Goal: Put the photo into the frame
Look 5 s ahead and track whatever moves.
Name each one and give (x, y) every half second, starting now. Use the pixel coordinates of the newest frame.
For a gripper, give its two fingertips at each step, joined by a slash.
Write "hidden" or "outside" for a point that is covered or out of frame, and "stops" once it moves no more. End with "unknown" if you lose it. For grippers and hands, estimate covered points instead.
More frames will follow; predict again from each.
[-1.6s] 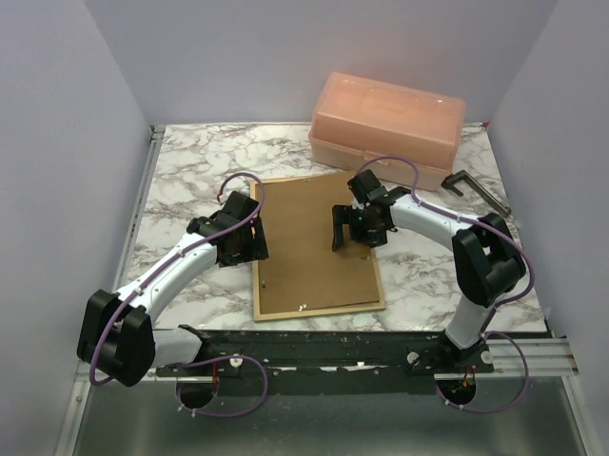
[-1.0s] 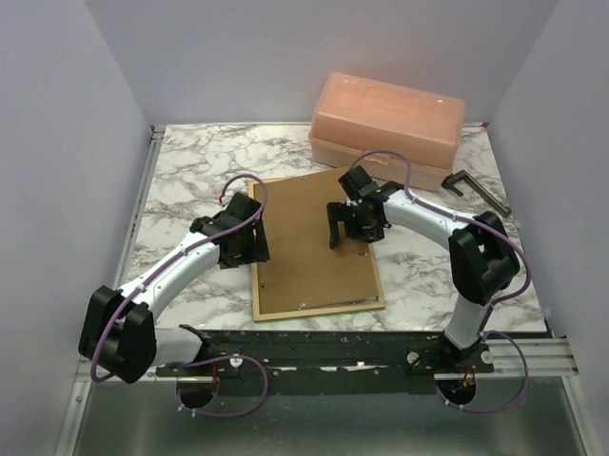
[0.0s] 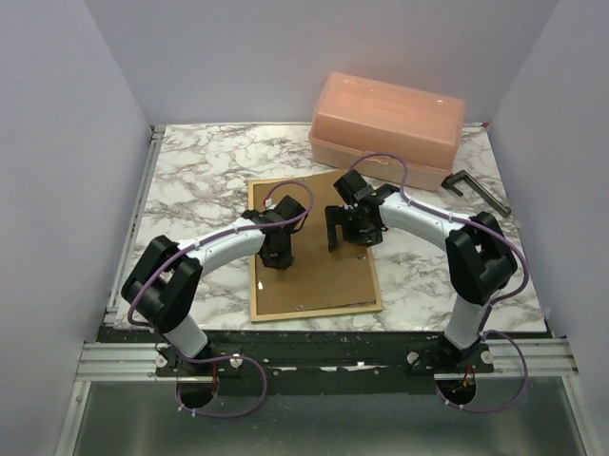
wooden picture frame: (309, 245) (309, 245) (309, 245) (309, 245) (309, 245) (309, 246) (309, 246) (309, 246) (310, 245) (312, 246) (321, 251)
brown backing board: (308, 242) (309, 243) (309, 244) (309, 245) (309, 245) (309, 246) (309, 246) (309, 246) (310, 245) (312, 246) (321, 251)
robot's left gripper: (278, 266)/(284, 266) (278, 267)/(284, 266) (277, 267)/(282, 266) (268, 264)/(294, 260) (247, 267)/(275, 261) (229, 277)/(257, 268) (228, 285)/(255, 275) (231, 284)/(256, 275) (232, 282)/(257, 273) (238, 286)/(262, 278) (259, 288)/(282, 282)
robot's right gripper: (332, 248)/(363, 246) (333, 249)/(363, 247) (347, 244)/(379, 240) (361, 260)/(391, 261) (354, 259)/(381, 261) (359, 260)/(378, 261) (359, 262)/(376, 262) (365, 270)/(382, 270) (373, 267)/(377, 267) (373, 267)/(377, 267) (381, 278)/(384, 278)

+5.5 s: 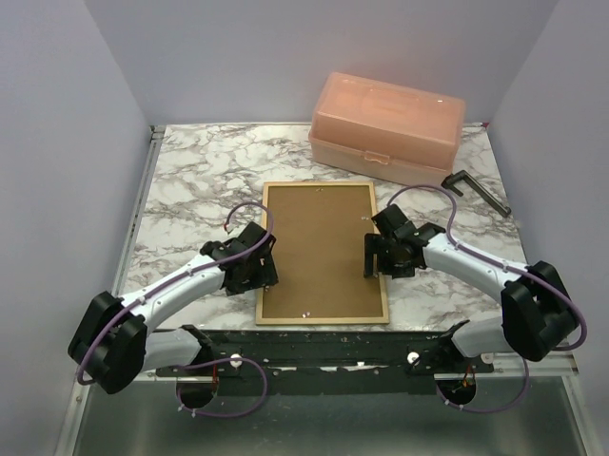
wooden picture frame: (321, 251) (321, 251) (321, 250) (322, 250) (323, 250) (326, 256) (332, 266) stops
brown backing board: (321, 251) (321, 251) (321, 250) (322, 250) (323, 250) (326, 256) (332, 266) stops
robot's left gripper: (244, 289)/(271, 282) (247, 287)/(270, 282) (261, 284)/(266, 283) (263, 284)/(265, 283) (257, 283)/(283, 276) (269, 288)/(294, 280) (268, 307)/(294, 300) (258, 271)/(287, 265) (266, 244)/(285, 241) (270, 246)/(282, 244) (271, 246)/(278, 245)
robot's right gripper: (367, 273)/(393, 275) (363, 273)/(390, 275) (360, 273)/(387, 276) (361, 271)/(388, 275) (368, 252)/(394, 261) (367, 250)/(392, 263) (372, 272)/(398, 284) (370, 252)/(397, 265) (369, 250)/(396, 262) (370, 246)/(396, 259) (371, 236)/(398, 248)

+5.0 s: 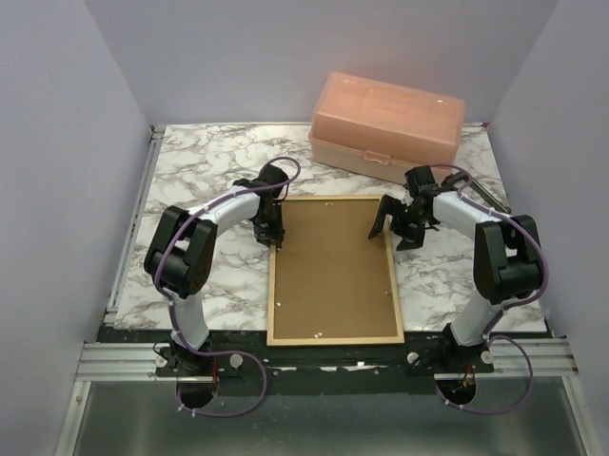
robot's left gripper: (271, 246)/(278, 245) (265, 247)/(279, 246) (267, 248)/(277, 247) (271, 247)/(272, 247) (260, 242)/(280, 240) (257, 256)/(277, 253) (259, 258)/(279, 256) (263, 265)/(282, 264) (265, 273)/(281, 272) stops
robot's right gripper: (371, 236)/(398, 248) (374, 235)/(401, 245) (374, 237)/(401, 248) (374, 237)/(401, 247) (373, 227)/(400, 235) (371, 232)/(389, 234) (383, 230)/(388, 231) (375, 228)/(396, 230) (368, 226)/(386, 229) (373, 229)/(384, 231) (376, 232)/(384, 232)

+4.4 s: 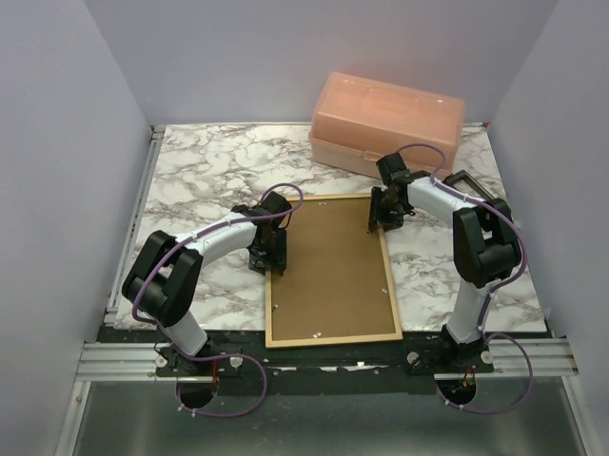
robot's left gripper: (266, 273)/(281, 272) (266, 273)/(281, 272) (266, 273)/(280, 272) (261, 272)/(277, 271) (254, 279)/(270, 278) (253, 280)/(269, 279) (243, 277)/(261, 276) (241, 275)/(260, 274) (263, 289)/(281, 286) (280, 308)/(296, 303) (317, 326)/(339, 323)
robot's right gripper: (371, 228)/(384, 230) (375, 231)/(385, 232) (383, 233)/(383, 233) (378, 229)/(395, 230) (371, 236)/(392, 238) (381, 239)/(384, 239) (380, 236)/(391, 236) (374, 233)/(399, 235) (361, 247)/(385, 250) (326, 211)/(349, 211) (320, 215)/(349, 211)

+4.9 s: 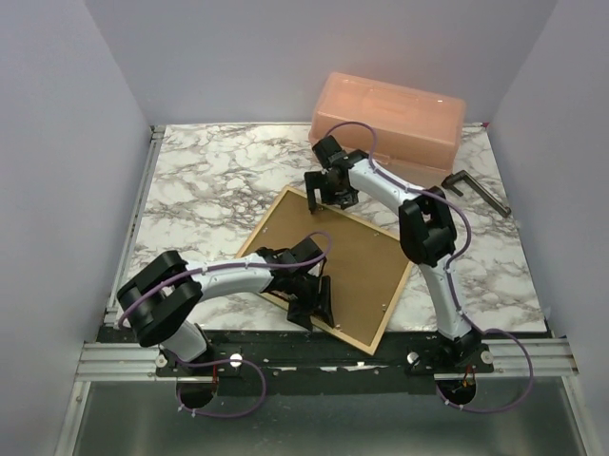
wooden picture frame: (324, 264) (323, 264) (321, 263) (322, 259) (325, 255) (327, 257) (321, 257) (315, 257) stops
brown backing board: (324, 264) (323, 264) (321, 263) (322, 259) (325, 255) (327, 257) (321, 257) (315, 257) stops
robot's left gripper: (314, 327)/(333, 324) (324, 291)/(345, 285) (278, 247)/(298, 236) (223, 244)/(249, 234) (235, 260)/(258, 249) (242, 280)/(266, 271) (244, 293)/(268, 282) (242, 291)/(267, 280) (228, 295)/(254, 283) stops
robot's right gripper: (312, 212)/(340, 209) (367, 231)/(398, 235) (395, 265)/(416, 274) (405, 248)/(411, 250) (391, 242)/(416, 249) (382, 242)/(406, 249) (379, 245)/(407, 251) (375, 261)/(405, 266) (360, 261)/(391, 261) (375, 273)/(404, 274) (381, 265)/(399, 266)

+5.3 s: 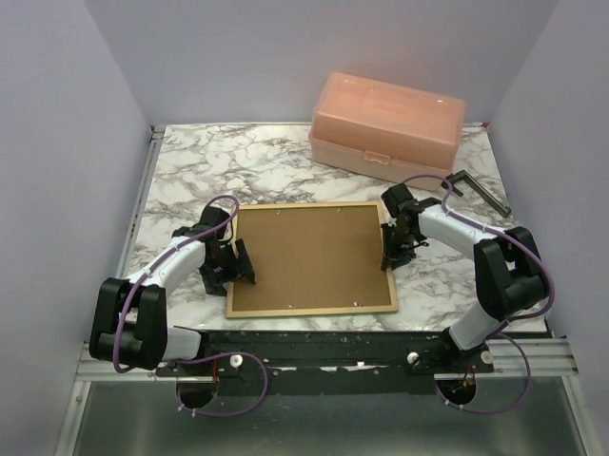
wooden picture frame: (310, 257) (312, 257) (319, 258) (339, 261) (339, 261) (339, 261) (339, 261) (340, 261) (340, 261) (339, 261) (321, 258)
brown backing board: (310, 257) (312, 257) (319, 258) (339, 261) (339, 261) (339, 261) (339, 261) (340, 261) (340, 261) (339, 261) (321, 258)
robot's left gripper: (229, 292)/(254, 281) (229, 292)/(254, 281) (239, 292)/(264, 284) (260, 301)/(287, 293) (257, 265)/(278, 257) (252, 265)/(270, 260) (263, 263)/(264, 262) (249, 265)/(272, 261) (232, 246)/(261, 241) (234, 251)/(267, 247) (247, 247)/(278, 243)
robot's right gripper: (386, 267)/(391, 267) (382, 266)/(396, 267) (372, 269)/(399, 275) (391, 260)/(422, 271) (388, 258)/(418, 270) (388, 259)/(418, 270) (386, 259)/(416, 270) (381, 261)/(410, 272) (367, 256)/(394, 269) (401, 236)/(429, 251) (379, 255)/(407, 268)

